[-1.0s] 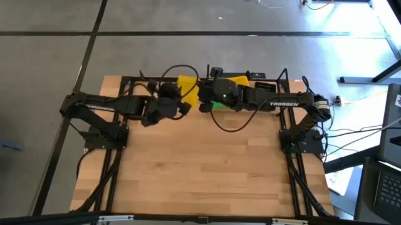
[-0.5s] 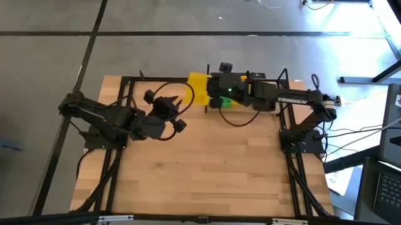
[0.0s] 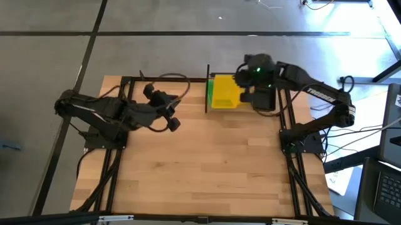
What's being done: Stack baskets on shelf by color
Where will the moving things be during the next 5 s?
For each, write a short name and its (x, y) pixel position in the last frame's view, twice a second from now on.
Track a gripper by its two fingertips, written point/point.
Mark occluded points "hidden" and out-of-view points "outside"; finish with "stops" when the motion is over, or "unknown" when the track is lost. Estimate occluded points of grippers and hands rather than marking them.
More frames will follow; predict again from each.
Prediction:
yellow plastic basket: (226, 91) (239, 87) (239, 89) stops
robot's left gripper: (180, 96)/(182, 100) (179, 90)/(181, 93) (179, 90)/(181, 93) (179, 89)/(181, 93) (178, 90)/(181, 93) (174, 97)/(176, 100) (154, 103)/(154, 103) (141, 111)/(141, 111) (132, 112)/(132, 112) (132, 117)/(132, 117) (143, 125)/(143, 125)
robot's right gripper: (232, 79)/(232, 79) (244, 71)/(244, 71) (243, 74)/(243, 74) (244, 75)/(244, 74) (243, 76)/(243, 73) (246, 81)/(246, 81) (265, 95)/(265, 95) (277, 108)/(277, 108) (275, 114)/(275, 114) (275, 118)/(275, 118) (264, 119)/(264, 119)

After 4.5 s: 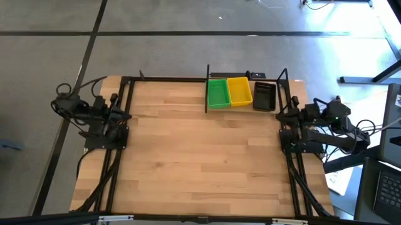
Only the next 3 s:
robot's left gripper: (132, 117)/(132, 117) (143, 125)/(143, 125) (150, 131)/(150, 131) (154, 135)/(154, 135) (157, 136)/(157, 136) stops
robot's right gripper: (275, 118)/(275, 118) (264, 119)/(264, 119) (254, 123)/(254, 123) stops

